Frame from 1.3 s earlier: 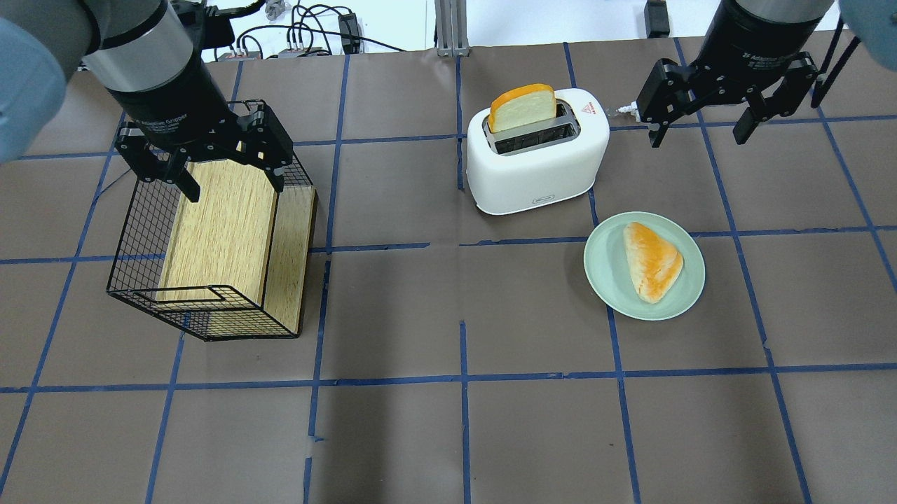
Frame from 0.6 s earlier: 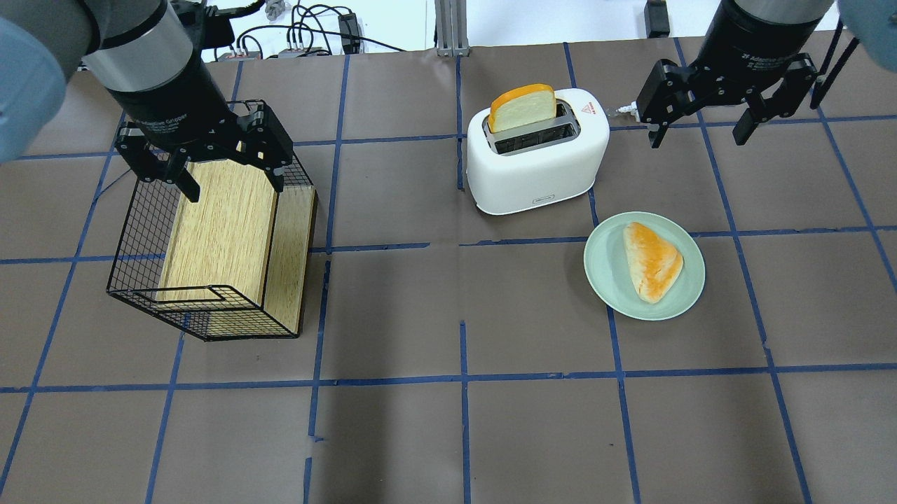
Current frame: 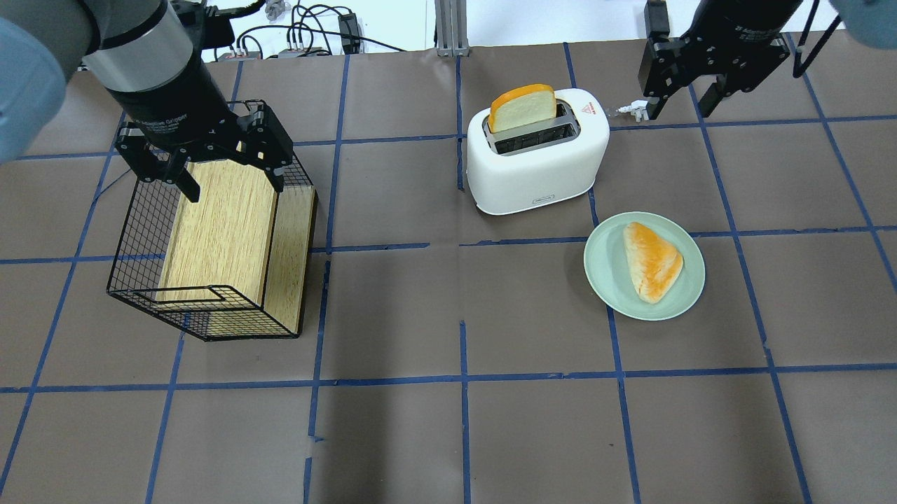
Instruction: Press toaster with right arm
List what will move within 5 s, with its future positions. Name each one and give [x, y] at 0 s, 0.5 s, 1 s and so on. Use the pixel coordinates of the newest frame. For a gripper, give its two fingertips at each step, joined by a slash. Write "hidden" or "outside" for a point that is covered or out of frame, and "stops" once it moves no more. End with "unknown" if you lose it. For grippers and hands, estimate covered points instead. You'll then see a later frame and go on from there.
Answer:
right gripper: [652, 118]/[704, 115] [648, 105]/[673, 105] [640, 100]/[645, 102] [622, 108]/[628, 111] [616, 103]/[622, 104] [613, 109]/[619, 111] [610, 116]/[616, 118] [608, 123]/[614, 124] [608, 129]/[614, 131] [608, 130]/[614, 132] [614, 115]/[621, 117]

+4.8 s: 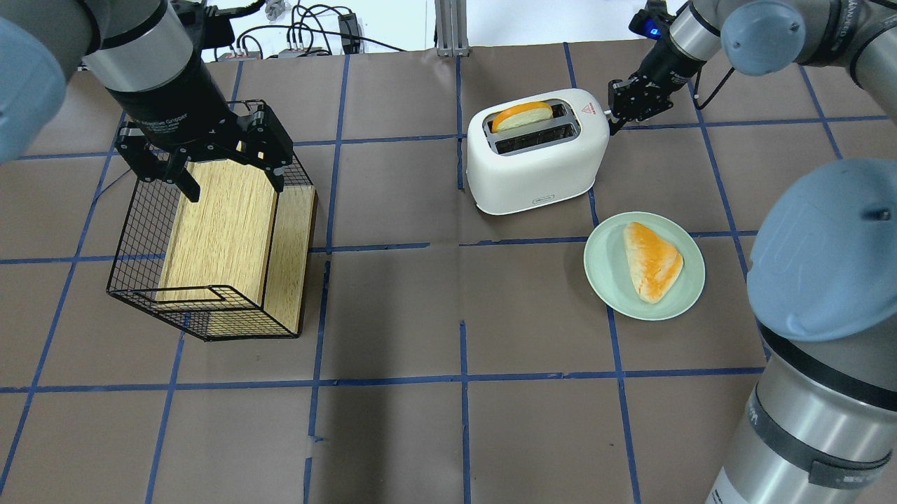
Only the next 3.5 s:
right gripper: [608, 130]/[614, 132] [617, 100]/[632, 100] [610, 88]/[666, 72] [611, 89]/[677, 73] [617, 113]/[688, 101] [627, 136]/[704, 126] [632, 143]/[709, 132] [632, 144]/[711, 133]

